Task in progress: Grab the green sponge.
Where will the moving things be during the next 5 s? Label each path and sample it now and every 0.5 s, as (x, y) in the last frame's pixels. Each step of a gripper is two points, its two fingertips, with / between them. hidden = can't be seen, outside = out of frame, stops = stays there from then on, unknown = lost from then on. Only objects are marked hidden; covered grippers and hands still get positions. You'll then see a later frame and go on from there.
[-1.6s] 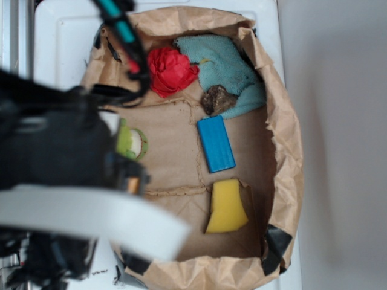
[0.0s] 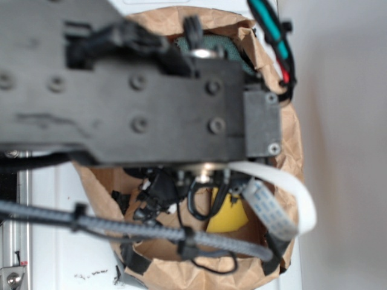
yellow sponge: (227, 207) (227, 207) (227, 207) (227, 212) (227, 218) (225, 224) (221, 232) (221, 234) (223, 234) (218, 237) (212, 239)
robot's right gripper: (267, 118)/(228, 178) (273, 136)/(225, 177) (280, 151)/(233, 183) (273, 195)/(221, 217) (273, 202)/(221, 222) (274, 203)/(222, 223) (294, 212)/(240, 234) (298, 200)/(244, 223) (301, 220)/(245, 236) (279, 239)/(229, 251) (263, 239)/(239, 246)

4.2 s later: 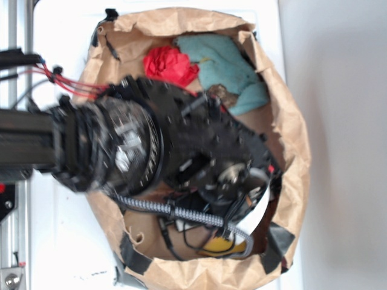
yellow sponge: (224, 233) (215, 239) (212, 239) (212, 239) (212, 239) (212, 239) (212, 239) (204, 247) (198, 250) (194, 247) (195, 244)
robot's right gripper: (290, 230)/(236, 243) (277, 239)/(239, 249) (259, 238)/(242, 243) (254, 219)/(241, 226) (269, 190)/(255, 199) (283, 198)/(244, 214) (284, 224)/(228, 237) (272, 245)/(216, 254) (270, 257)/(214, 264) (271, 260)/(216, 266) (263, 261)/(224, 265)

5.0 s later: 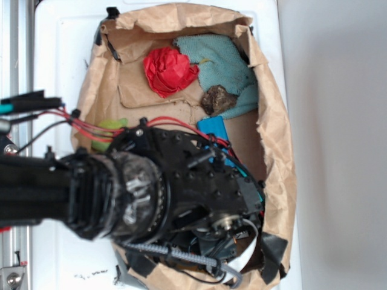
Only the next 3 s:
yellow sponge: (195, 244) hidden (222, 211) hidden hidden (223, 164) (224, 154)
robot's right gripper: (263, 261)/(224, 265) (259, 257)/(227, 261) (268, 188)/(242, 206) (256, 147)/(238, 176) (230, 121)/(222, 157) (225, 116)/(223, 156) (226, 116)/(224, 156)

